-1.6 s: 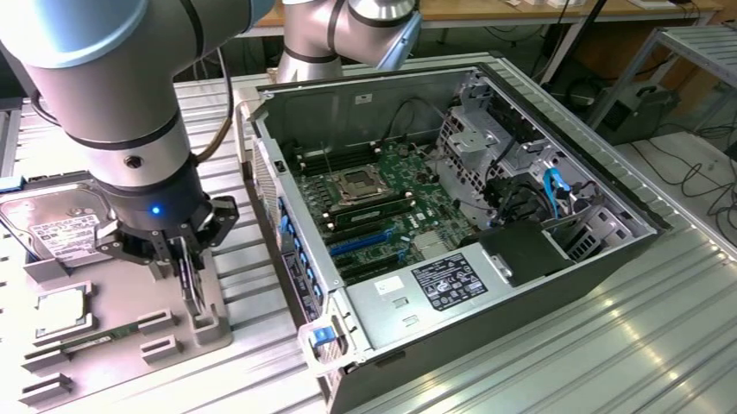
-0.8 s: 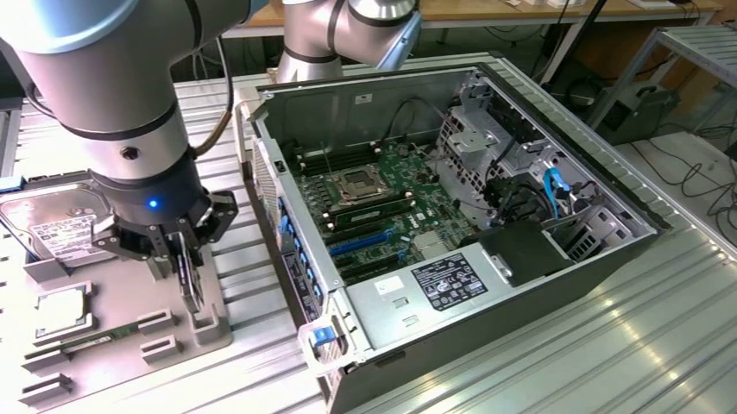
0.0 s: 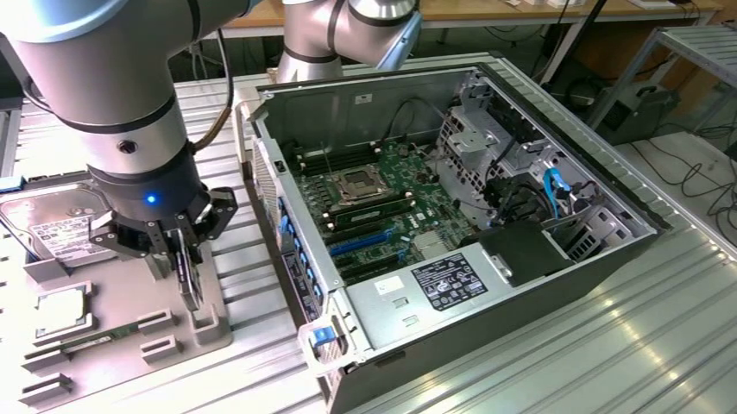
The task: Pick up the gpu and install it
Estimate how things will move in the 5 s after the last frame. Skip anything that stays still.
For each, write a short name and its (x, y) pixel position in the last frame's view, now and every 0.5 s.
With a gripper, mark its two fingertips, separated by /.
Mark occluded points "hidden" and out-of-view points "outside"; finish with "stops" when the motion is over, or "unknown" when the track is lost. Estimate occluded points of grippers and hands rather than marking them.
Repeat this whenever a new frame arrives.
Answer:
graphics card: (187, 268) (186, 267) (186, 266) (185, 265) (185, 264) (184, 263) (184, 261) (183, 259) stops
gripper: (196, 259)/(180, 264) (195, 257)/(179, 262) (195, 256)/(178, 261) (195, 256)/(178, 261) (195, 256)/(178, 261) (194, 255)/(178, 259) (193, 252)/(177, 257) (193, 250)/(176, 255) stops

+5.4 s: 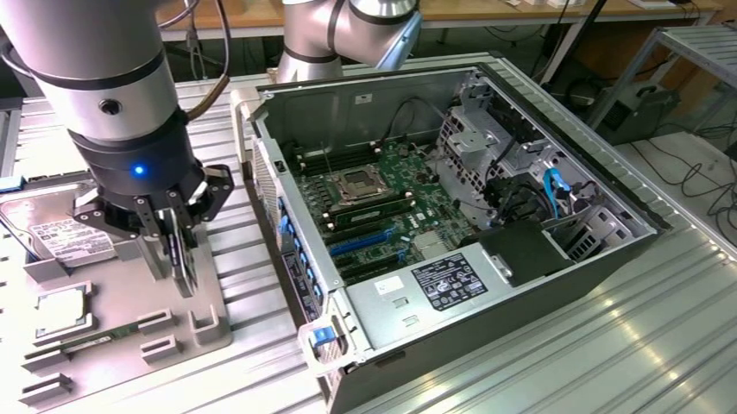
graphics card: (181, 252) (179, 249) (178, 246) (178, 245) (174, 234) (168, 218) (162, 202) (157, 186) (153, 177) (151, 172) (150, 167)
gripper: (190, 243)/(173, 248) (190, 241)/(172, 246) (189, 239)/(171, 243) (188, 237)/(170, 242) (187, 234)/(169, 239) (182, 221)/(163, 225) (176, 203)/(156, 207) (168, 180)/(146, 185) (166, 176)/(144, 180) (165, 172)/(143, 176) (163, 167)/(141, 172)

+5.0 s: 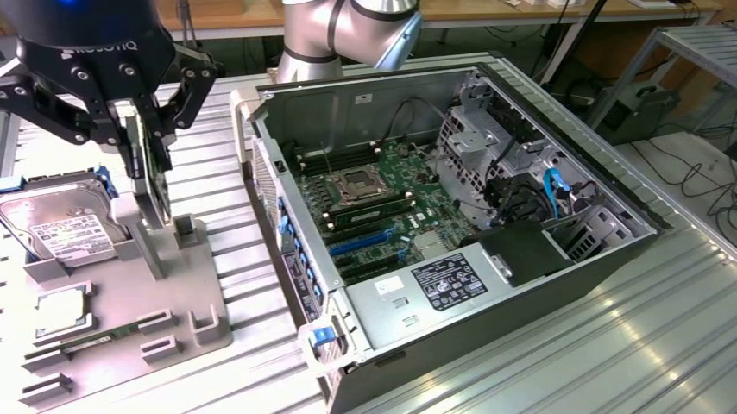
graphics card: (150, 167) (148, 162) (146, 158) (144, 151) (141, 146) (140, 143) (140, 142) (143, 141) (146, 140) (149, 139) (152, 138)
gripper: (163, 167)/(141, 172) (161, 161)/(138, 166) (159, 155)/(136, 159) (157, 148)/(133, 152) (155, 143)/(130, 147) (153, 139)/(129, 143) (153, 138)/(129, 143) (155, 138)/(131, 142) (160, 137)/(135, 142) (163, 137)/(138, 141) (166, 136)/(142, 141)

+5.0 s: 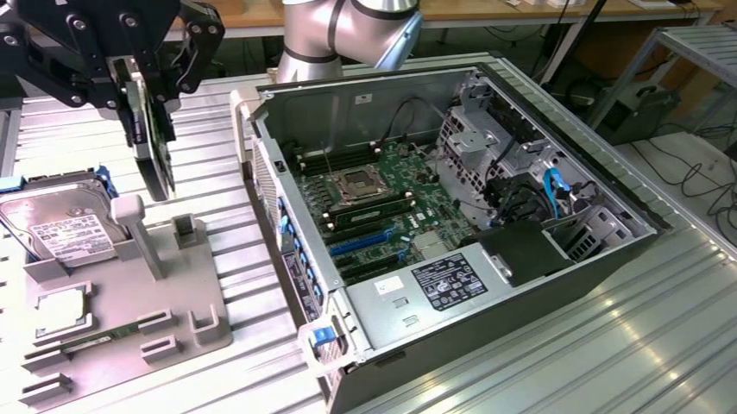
graphics card: (152, 138) (154, 137) (156, 137) (159, 136) (162, 135) (164, 135) (168, 134) (171, 133) (175, 133) (179, 132) (183, 130)
gripper: (166, 136)/(142, 141) (168, 136)/(144, 140) (170, 136)/(146, 140) (172, 135)/(148, 139) (175, 135)/(151, 139) (177, 135)/(154, 139) (181, 134)/(158, 138) (185, 133)/(161, 137) (188, 133)/(165, 137) (191, 132)/(168, 136) (193, 132)/(171, 136)

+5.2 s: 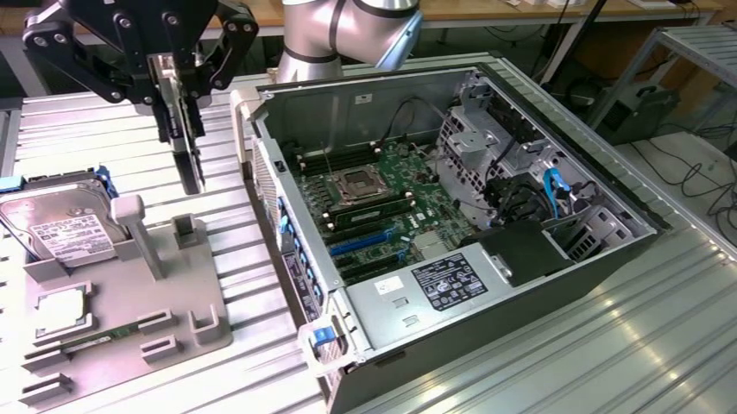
graphics card: (184, 130) (188, 129) (193, 128) (197, 128) (201, 127) (206, 126) (211, 125) (217, 124) (223, 123) (229, 122) (234, 121)
gripper: (195, 132)/(172, 136) (198, 131)/(176, 135) (202, 131)/(179, 134) (206, 130)/(183, 134) (210, 129)/(187, 133) (214, 129)/(192, 132) (220, 128)/(198, 131) (225, 127)/(203, 131) (230, 126)/(209, 130) (235, 125)/(214, 129) (240, 124)/(219, 128)

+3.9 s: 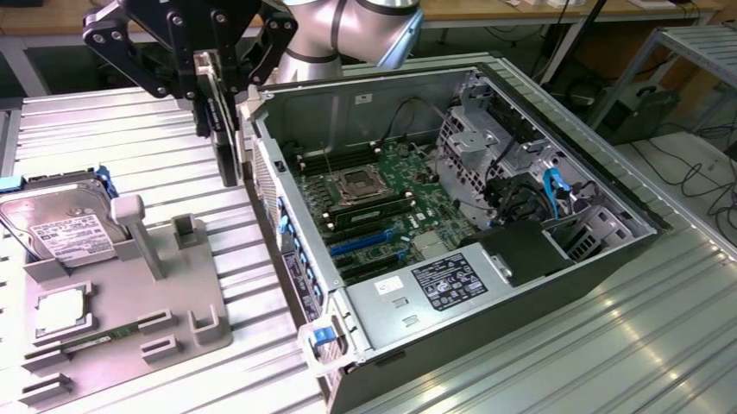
graphics card: (222, 123) (228, 122) (233, 121) (239, 121) (244, 120) (249, 119) (254, 118) (259, 117) (264, 116) (272, 115) (279, 114)
gripper: (229, 126)/(208, 130) (234, 125)/(213, 129) (239, 125)/(218, 128) (244, 124)/(223, 127) (249, 123)/(228, 127) (254, 122)/(233, 126) (258, 122)/(238, 125) (264, 121)/(243, 124) (269, 120)/(249, 123) (274, 119)/(254, 123) (280, 118)/(260, 122)

